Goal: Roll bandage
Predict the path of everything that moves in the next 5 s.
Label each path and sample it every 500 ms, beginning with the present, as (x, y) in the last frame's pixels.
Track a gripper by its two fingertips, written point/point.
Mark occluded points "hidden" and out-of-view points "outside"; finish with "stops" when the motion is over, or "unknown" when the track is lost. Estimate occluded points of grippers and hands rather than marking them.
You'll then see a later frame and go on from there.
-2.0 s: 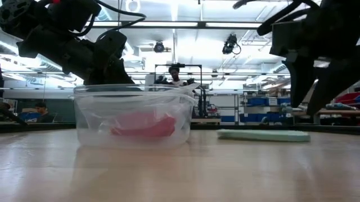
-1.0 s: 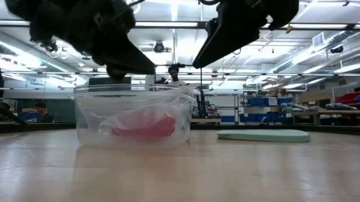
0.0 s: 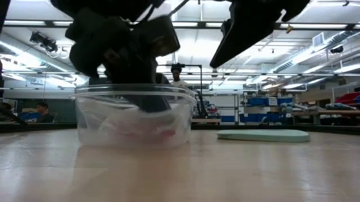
robot's left gripper: (175, 123)/(172, 122) (168, 142)/(166, 142) (156, 117)/(153, 116) (173, 79)/(170, 77) outside (143, 40)/(144, 35) (138, 70)/(139, 65) (163, 63)/(165, 59) (186, 70)/(187, 66) (195, 73)/(196, 69) (188, 81)/(189, 77)
robot's right gripper: (216, 66)/(213, 68) (224, 59)/(221, 62) (225, 53)/(223, 56) (249, 92)/(246, 91) (269, 102)/(265, 100) (282, 112)/(277, 109) (293, 123)/(288, 119) (310, 123)/(308, 121) (299, 123)/(302, 126) (293, 127)/(297, 132) (285, 128)/(290, 134)

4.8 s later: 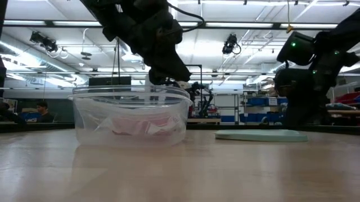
pale green lid: (261, 135) (258, 135) (262, 136) (266, 137) (266, 137) (264, 137) (259, 133) (246, 115) (234, 98) (230, 90) (228, 91)
robot's left gripper: (189, 80)/(189, 77) (188, 82)/(189, 78) (181, 88)/(182, 85) (178, 90)/(179, 87) (178, 91)/(178, 88) (178, 91)/(178, 89) (172, 96)/(173, 93) (175, 93)/(176, 91) (197, 72)/(198, 65) (210, 79)/(212, 70) (214, 66)/(214, 65)
robot's right gripper: (286, 127)/(291, 132) (283, 132)/(287, 137) (276, 131)/(276, 131) (274, 127)/(277, 131) (269, 125)/(274, 132) (261, 131)/(267, 138) (262, 136)/(263, 137) (255, 106)/(255, 106) (241, 65)/(241, 65) (235, 54)/(235, 54) (239, 43)/(239, 45)

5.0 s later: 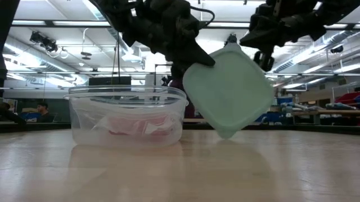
pale green lid: (228, 91) (246, 30) (245, 12) (244, 12) (201, 45) (163, 54) (146, 51) (134, 50) (141, 34) (148, 18) (153, 11)
robot's left gripper: (214, 66)/(214, 65) (218, 12)/(217, 10) outside outside (172, 42)/(172, 40) (142, 40)/(141, 38) (114, 47)/(113, 44) (112, 36)/(112, 33) (115, 38)/(115, 34) (129, 16)/(129, 12) (130, 17)/(129, 13)
robot's right gripper: (239, 43)/(239, 45) (265, 34)/(264, 37) (275, 20)/(274, 23) (286, 25)/(286, 26) (278, 47)/(277, 48) (273, 49)/(272, 50) (246, 11)/(243, 16) (207, 50)/(206, 49) (211, 40)/(207, 29) (200, 37)/(191, 16) (183, 29)/(178, 15)

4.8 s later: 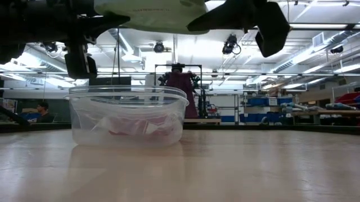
clear plastic container: (127, 116) (127, 116) (127, 116) (127, 116) (127, 116) (127, 116) (127, 116) (127, 116) (126, 116) (124, 114) (124, 104)
pale green lid: (152, 8) (156, 16) (159, 25) (161, 40) (154, 44) (143, 49) (131, 53) (128, 58) (125, 64) (128, 74) (132, 75)
robot's left gripper: (130, 16)/(129, 12) (130, 21)/(129, 12) (123, 23)/(119, 6) (109, 29)/(103, 15) (119, 29)/(115, 18) (118, 24)/(116, 12) (110, 40)/(108, 29) (106, 57)/(103, 48) (106, 57)/(103, 48) (104, 61)/(100, 52) (105, 68)/(105, 60)
robot's right gripper: (189, 27)/(182, 9) (179, 20)/(179, 18) (191, 7)/(191, 6) (187, 37)/(187, 36) (182, 38)/(181, 38) (174, 39)/(173, 39) (156, 52)/(156, 51) (156, 58)/(156, 57) (152, 62)/(152, 61) (159, 81)/(159, 80) (163, 93)/(163, 92)

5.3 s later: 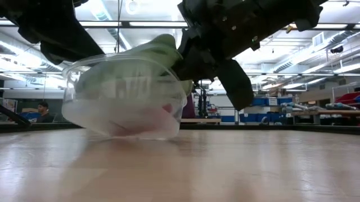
clear plastic container: (124, 98) (132, 116) (133, 116) (132, 116) (133, 116) (135, 116) (140, 116) (144, 116) (147, 116) stops
pale green lid: (134, 75) (140, 72) (140, 58) (133, 60) (129, 64) (133, 76) (136, 82) (138, 83) (142, 87) (144, 91) (144, 91)
plastic bag with pink bandage: (129, 116) (138, 121) (140, 121) (139, 121) (139, 121) (141, 121) (145, 121) (149, 121) (152, 121) stops
robot's left gripper: (105, 67)/(105, 59) (107, 63)/(108, 55) (108, 50)/(109, 40) (106, 61)/(108, 52) (110, 62)/(112, 54) (105, 81)/(106, 76) (112, 95)/(113, 91) (111, 95)/(113, 92) (115, 95)/(117, 91) (117, 94)/(119, 90) (128, 90)/(130, 86)
robot's right gripper: (160, 81)/(160, 80) (165, 74)/(164, 73) (159, 56)/(159, 55) (158, 59)/(158, 58) (152, 62)/(151, 61) (158, 84)/(158, 83) (167, 100)/(163, 93) (175, 99)/(166, 86) (194, 85)/(183, 73) (217, 102)/(208, 96) (216, 115)/(212, 115)

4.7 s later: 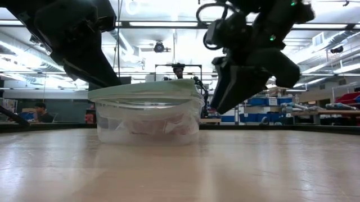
robot's left gripper: (119, 92)/(121, 88) (141, 70)/(143, 64) (153, 43)/(156, 35) (122, 19)/(117, 8) (84, 81)/(77, 74) (91, 102)/(88, 99) (95, 86)/(87, 83) (101, 85)/(92, 83) (100, 87)/(91, 85) (84, 102)/(75, 101) (103, 92)/(98, 91)
robot's right gripper: (219, 112)/(213, 108) (217, 116)/(214, 116) (238, 140)/(236, 140) (242, 140)/(241, 140) (211, 116)/(215, 120) (207, 114)/(212, 120) (208, 40)/(212, 51) (188, 61)/(193, 69) (196, 54)/(200, 64) (199, 63)/(204, 73) (211, 83)/(214, 87)

